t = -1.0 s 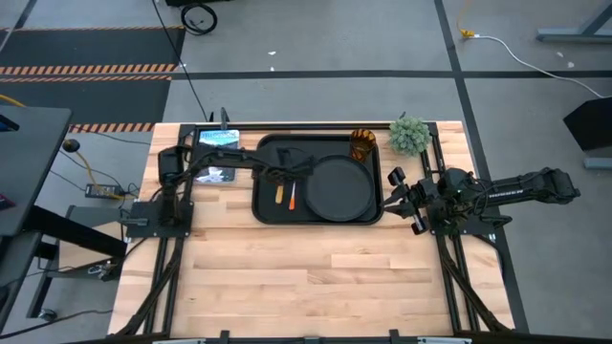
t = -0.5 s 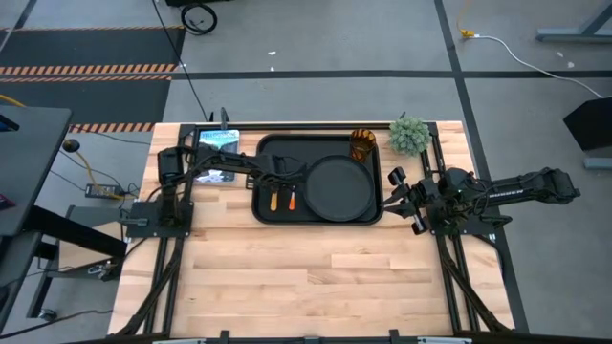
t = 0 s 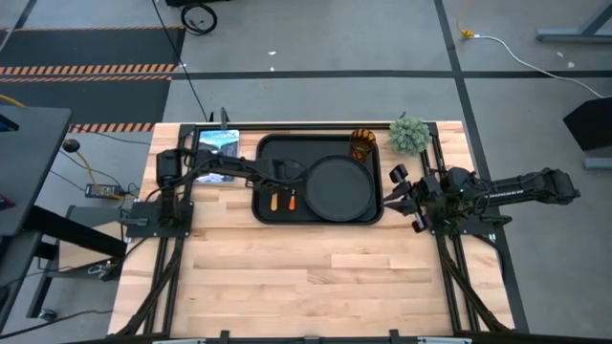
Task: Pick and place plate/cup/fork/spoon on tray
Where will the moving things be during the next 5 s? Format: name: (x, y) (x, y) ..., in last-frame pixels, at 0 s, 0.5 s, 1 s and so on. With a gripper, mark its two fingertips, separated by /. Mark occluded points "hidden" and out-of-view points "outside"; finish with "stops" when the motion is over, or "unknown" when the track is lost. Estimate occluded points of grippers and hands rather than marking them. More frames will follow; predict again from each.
robot's left gripper: (272, 184)/(282, 186) (278, 172)/(288, 178) (298, 168)/(304, 177) (297, 181)/(300, 193) (284, 206)/(283, 218) (271, 218)/(269, 231) (261, 223)/(258, 235) (254, 227)/(251, 239) (244, 232)/(239, 244) (244, 231)/(239, 244) (238, 229)/(232, 241)
robot's right gripper: (385, 203)/(383, 199) (377, 175)/(377, 171) (379, 174)/(379, 170) (373, 181)/(373, 177) (371, 184)/(371, 182) (373, 179)/(374, 177) stops

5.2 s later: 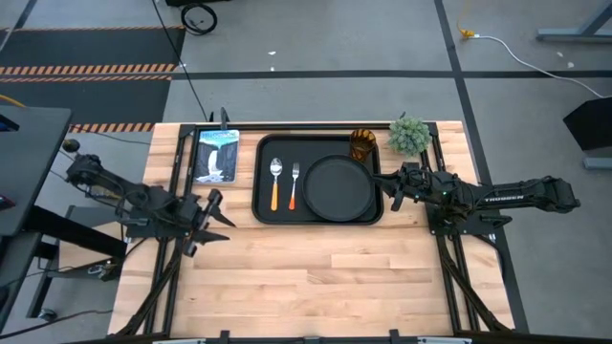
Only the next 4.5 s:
robot's left gripper: (235, 227)/(229, 239) (228, 223)/(222, 235) (232, 227)/(227, 238) (236, 217)/(232, 228) (237, 212)/(234, 223) stops

